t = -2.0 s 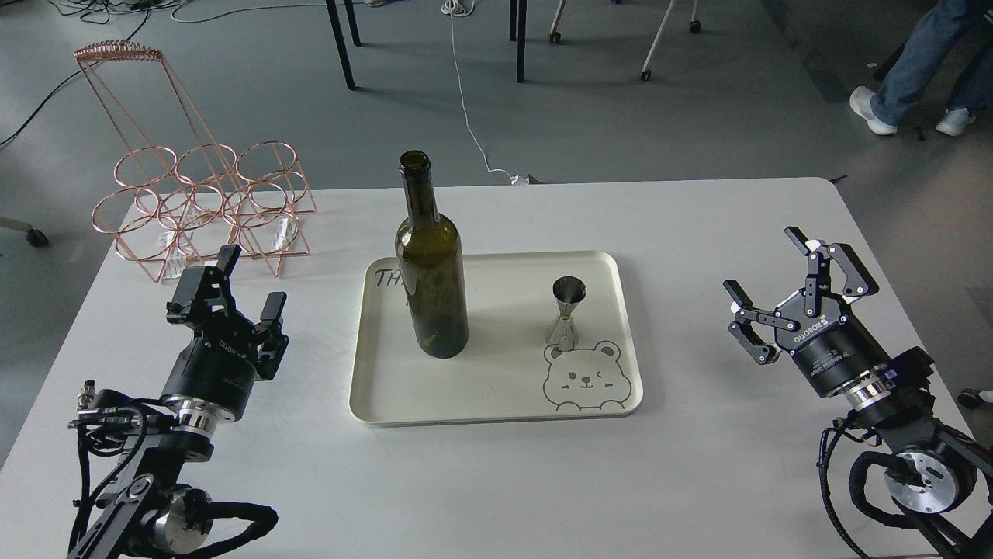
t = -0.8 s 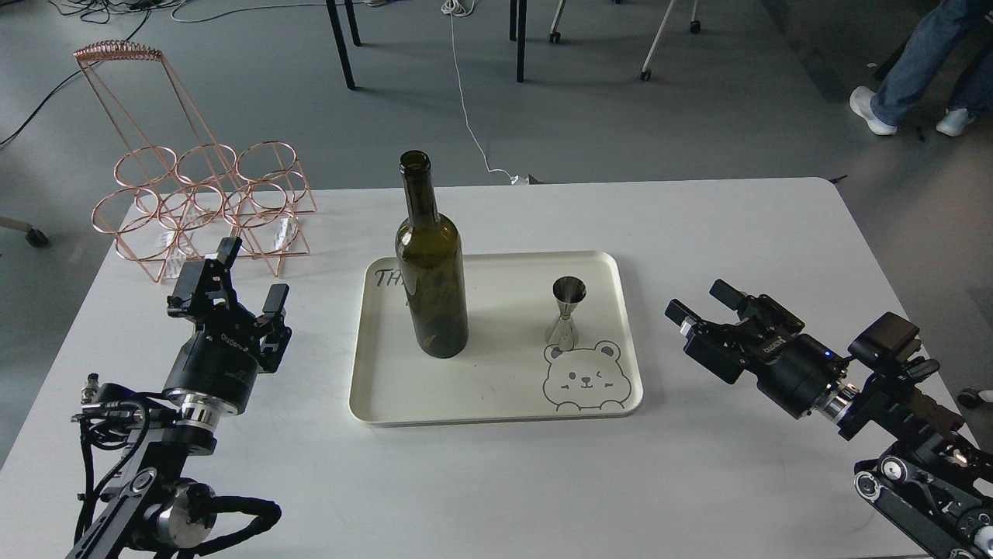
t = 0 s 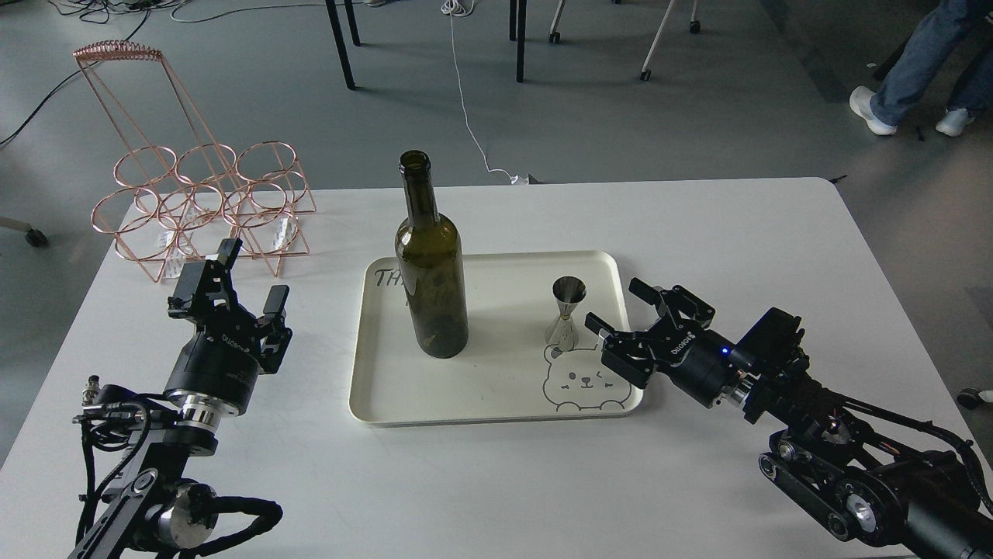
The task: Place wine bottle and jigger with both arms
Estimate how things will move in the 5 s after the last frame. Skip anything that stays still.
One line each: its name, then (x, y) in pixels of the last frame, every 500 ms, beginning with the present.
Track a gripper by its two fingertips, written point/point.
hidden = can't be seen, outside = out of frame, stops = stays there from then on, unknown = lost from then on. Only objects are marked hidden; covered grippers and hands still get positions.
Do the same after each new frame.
steel jigger: (566, 314) (565, 314) (565, 313) (565, 312) (587, 290) (626, 255) (685, 230) (749, 263) (787, 291) stops
robot's right gripper: (585, 318)/(620, 290) (570, 319)/(600, 293) (561, 321)/(590, 294) (551, 308)/(569, 293) (550, 302)/(559, 294) (558, 269)/(568, 261) (688, 223)/(700, 218) (771, 259)/(784, 257) (778, 279)/(793, 277) (769, 278)/(804, 276) (787, 289)/(839, 282)

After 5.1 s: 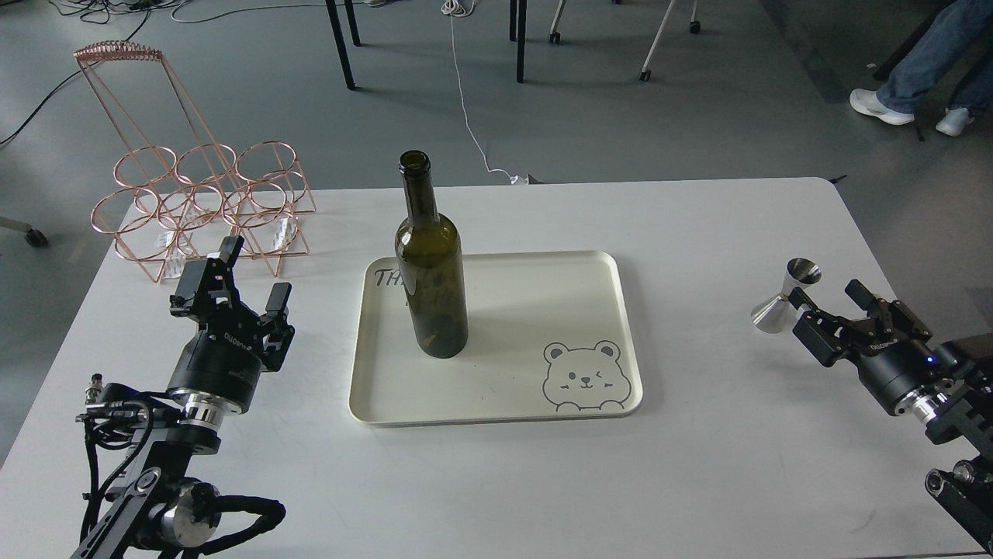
robot's left gripper: (239, 240)/(287, 282) (239, 239)/(287, 282) (238, 238)/(286, 280) (236, 238)/(285, 281) (227, 234)/(277, 275) (242, 197)/(256, 229) (356, 201)/(313, 171) (412, 219)/(367, 173) (450, 225)/(411, 182) (471, 205)/(441, 173) (466, 192)/(456, 181)
robot's right gripper: (796, 298)/(848, 290) (819, 299)/(867, 293) (873, 85)/(851, 135) (747, 121)/(701, 181) (706, 176)/(677, 238) (712, 178)/(680, 239) (711, 187)/(679, 247) (713, 191)/(681, 251) (713, 192)/(681, 252) (711, 195)/(678, 254) (707, 200)/(675, 260)

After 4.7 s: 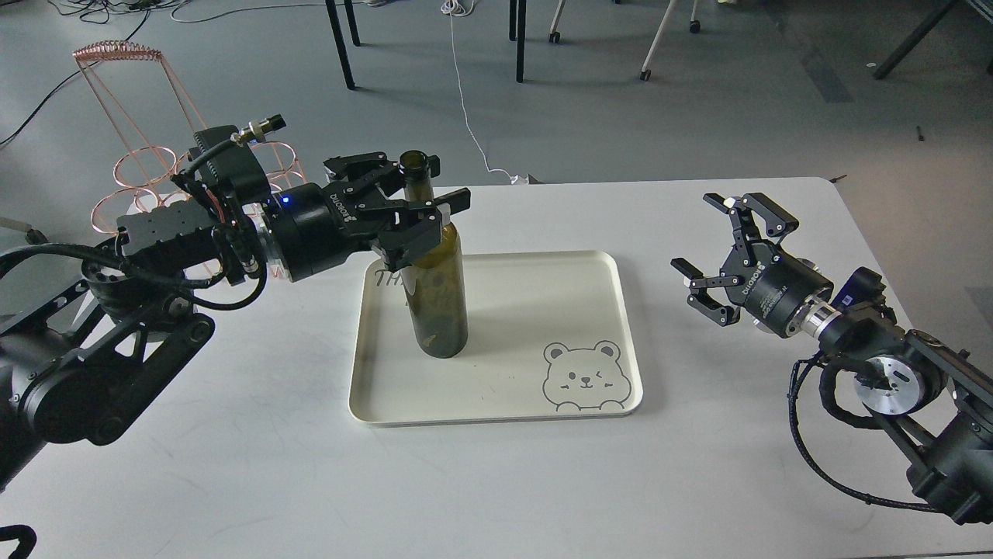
dark green wine bottle: (431, 267) (439, 275) (373, 121) (261, 98) (221, 98) (223, 110) (228, 123) (231, 138) (234, 152) (237, 164) (237, 175)
robot's left gripper: (469, 197)/(451, 178) (467, 186)/(457, 176) outside outside outside outside (233, 3)/outside (234, 22)/(216, 16) (236, 53)/(218, 47) (242, 74)/(222, 68) (230, 83)/(210, 77)
robot's right gripper: (709, 198)/(677, 258) (706, 200)/(674, 260) (706, 201)/(674, 260) (705, 208)/(674, 267) (703, 215)/(674, 274) (703, 215)/(674, 274) (703, 219)/(673, 277) (700, 222)/(670, 280) (700, 221)/(670, 279) (697, 225)/(667, 283) (693, 229)/(664, 287)

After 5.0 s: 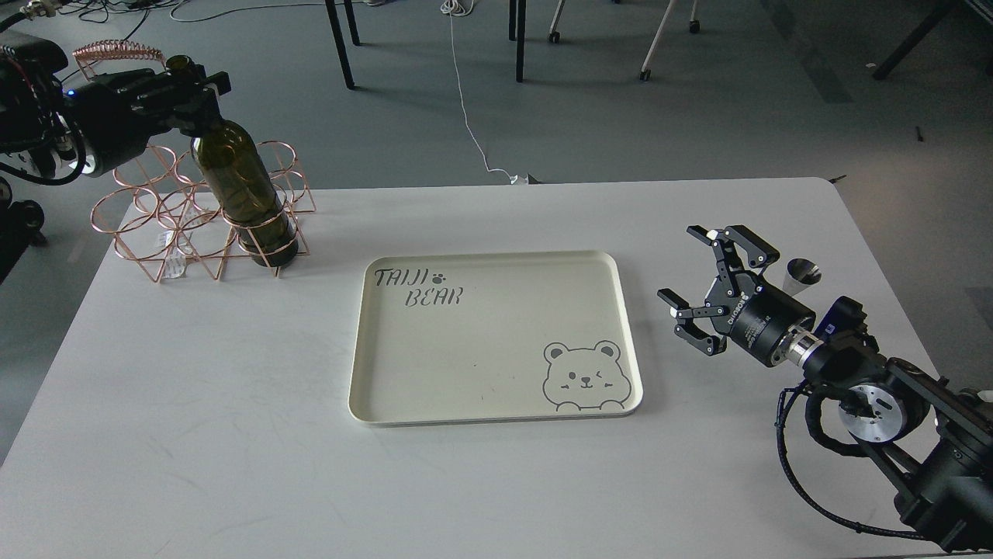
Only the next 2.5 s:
robot's left gripper: (230, 83)/(210, 77) (228, 85)/(204, 79) (239, 87)/(185, 74) outside outside (353, 83)/(391, 139)
robot's right gripper: (693, 229)/(664, 287) (689, 237)/(661, 295) (690, 238)/(661, 296) (691, 235)/(662, 293) (709, 202)/(668, 258) (737, 176)/(692, 229)

